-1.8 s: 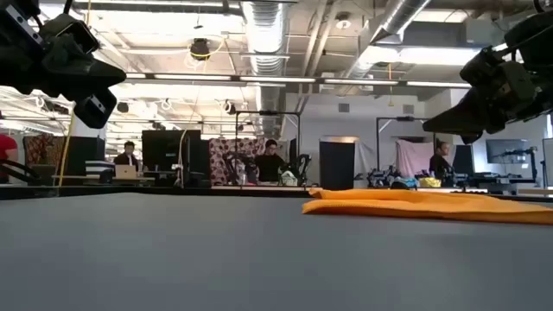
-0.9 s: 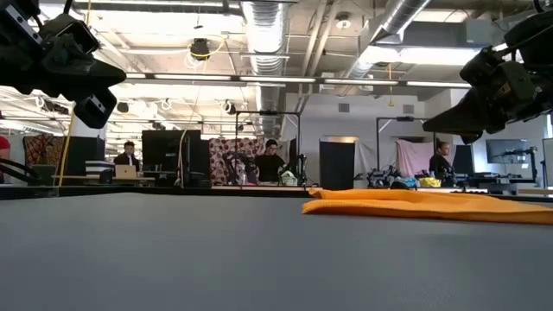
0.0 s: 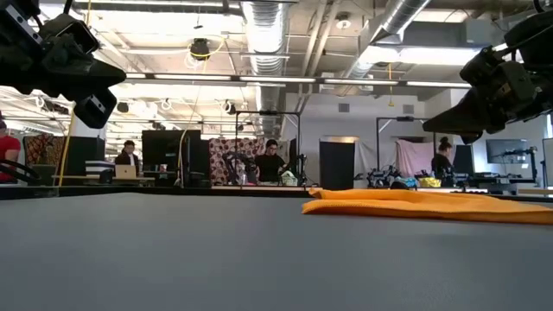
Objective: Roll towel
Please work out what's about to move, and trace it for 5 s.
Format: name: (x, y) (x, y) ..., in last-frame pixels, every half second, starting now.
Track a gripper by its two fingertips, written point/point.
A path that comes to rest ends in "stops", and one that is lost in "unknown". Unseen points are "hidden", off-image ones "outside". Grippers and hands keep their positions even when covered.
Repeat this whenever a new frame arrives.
orange towel: (428, 205) (428, 205) (428, 205) (428, 205) (428, 205) (428, 205) (428, 205) (417, 200) (392, 189) (366, 178) (322, 184)
robot's left gripper: (122, 74)/(122, 74) (142, 88)/(142, 88) (171, 75)/(171, 75) (228, 126)/(228, 126) (298, 126)/(297, 127) (304, 125)/(304, 126) (309, 147)/(307, 149) (320, 179)/(310, 185) (323, 213)/(317, 217) (284, 131)/(284, 131) (189, 119)/(189, 119)
robot's right gripper: (423, 145)/(422, 145) (423, 145)/(422, 145) (422, 143)/(422, 144) (414, 96)/(414, 98) (443, 9)/(441, 12) outside outside (374, 6)/(371, 13) outside outside (327, 7)/(327, 12)

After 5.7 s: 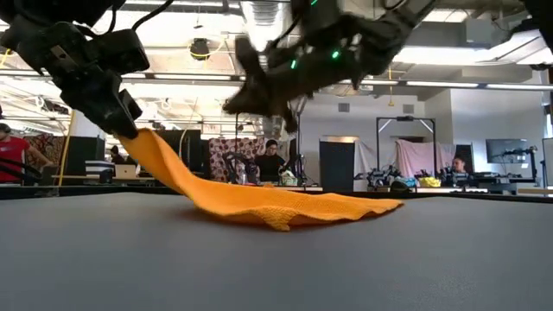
orange towel: (252, 199) (236, 202) (219, 205) (223, 206) (221, 206) (220, 206) (219, 206) (218, 206) (217, 206) (213, 206) (204, 206)
robot's left gripper: (138, 134)/(138, 134) (114, 142)/(114, 142) (94, 158)/(94, 158) (102, 157)/(102, 157) (86, 158)/(86, 158) (105, 160)/(98, 157) (109, 164)/(101, 162) (93, 173)/(87, 172) (96, 169)/(96, 169) (75, 168)/(75, 168) (39, 169)/(28, 156)
robot's right gripper: (222, 118)/(225, 121) (255, 171)/(258, 172) (297, 151)/(297, 151) (321, 150)/(308, 161) (320, 163)/(305, 168) (292, 134)/(280, 142) (233, 142)/(221, 152) (207, 251)/(205, 248) (276, 184)/(267, 185) (305, 151)/(300, 150) (287, 198)/(287, 196)

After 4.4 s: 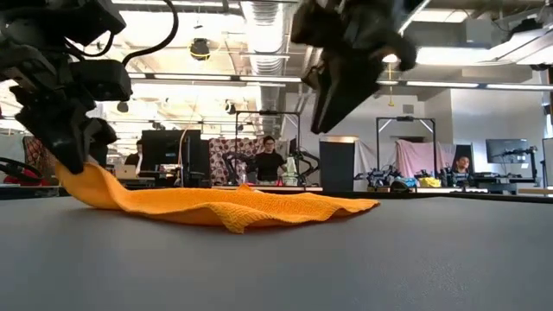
orange towel: (214, 206) (206, 206) (218, 206) (263, 206) (289, 206) (289, 206) (287, 204) (284, 204) (280, 204) stops
robot's left gripper: (80, 169)/(80, 169) (48, 167)/(39, 156) (63, 176)/(56, 167) (157, 160)/(158, 157) (197, 181)/(198, 180) (183, 221)/(183, 221) (165, 206)/(165, 206) (170, 174)/(170, 174) (143, 136)/(140, 132) (130, 185)/(101, 180) (126, 218)/(97, 220)
robot's right gripper: (314, 145)/(307, 145) (283, 189)/(282, 187) (309, 206)/(310, 205) (355, 206)/(360, 203) (380, 167)/(382, 167) (391, 199)/(392, 197) (371, 224)/(373, 224) (380, 182)/(377, 182) (419, 206)/(406, 205) (434, 214)/(413, 211) (450, 222)/(426, 218)

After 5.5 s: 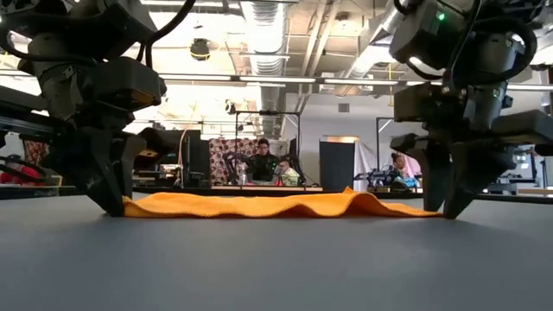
orange towel: (280, 205) (266, 202) (271, 169) (274, 164) (272, 183) (271, 198) (271, 197) (276, 198) stops
robot's left gripper: (107, 223)/(106, 223) (116, 192)/(116, 192) (117, 128)/(117, 128) (143, 137)/(143, 137) (176, 171)/(176, 171) (178, 176)/(178, 176) (182, 177)/(182, 177) (185, 176)/(185, 176) (181, 177)/(182, 178) (185, 146)/(188, 144) (173, 187)/(175, 186)
robot's right gripper: (441, 247)/(422, 240) (418, 213)/(417, 212) (438, 124)/(438, 125) (372, 130)/(372, 130) (367, 162)/(367, 162) (367, 186)/(367, 186) (367, 187)/(367, 187) (376, 190)/(376, 190) (378, 190)/(381, 191) (373, 171)/(375, 173) (331, 190)/(332, 190)

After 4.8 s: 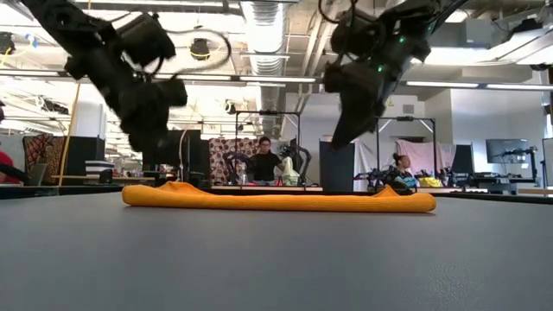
orange towel: (278, 200) (277, 201) (276, 201) (282, 201) (287, 201) (288, 202) (264, 202) (239, 202) stops
robot's left gripper: (179, 167)/(180, 164) (172, 205)/(175, 205) (157, 203)/(160, 205) (182, 138)/(185, 135) (162, 193)/(165, 191) (152, 215)/(154, 215) (139, 196)/(137, 201) (170, 159)/(169, 164) (206, 161)/(207, 158) (184, 175)/(184, 172) (153, 179)/(154, 174)
robot's right gripper: (328, 156)/(329, 158) (340, 212)/(341, 212) (347, 219)/(348, 219) (339, 183)/(340, 184) (360, 194)/(360, 194) (388, 223)/(388, 224) (377, 182)/(378, 184) (336, 135)/(335, 136) (341, 167)/(328, 163) (340, 220)/(323, 212) (388, 228)/(386, 228)

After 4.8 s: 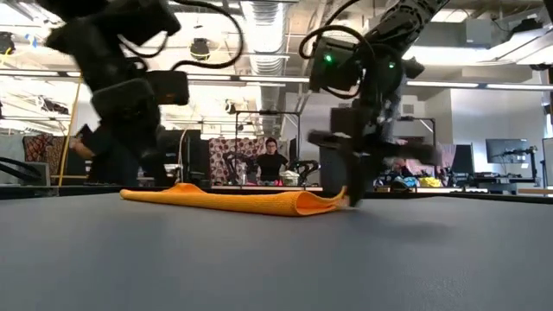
orange towel: (237, 201) (237, 201) (237, 202) (206, 204) (79, 199) (65, 199) (69, 218) (90, 213) (115, 204) (129, 204) (157, 203)
robot's left gripper: (167, 179)/(167, 178) (170, 147)/(170, 138) (227, 200)/(233, 196) (150, 220)/(150, 219) (89, 117)/(89, 117) outside outside (22, 128)/(21, 114) (115, 116)/(117, 109) (149, 206)/(150, 206) (170, 208)/(171, 207)
robot's right gripper: (352, 219)/(351, 219) (396, 221)/(395, 221) (318, 166)/(318, 166) (345, 175)/(344, 175) (259, 90)/(259, 91) (174, 137)/(174, 138) (142, 188)/(143, 189) (185, 208)/(185, 208) (222, 143)/(222, 143) (284, 122)/(284, 123) (251, 164)/(251, 165)

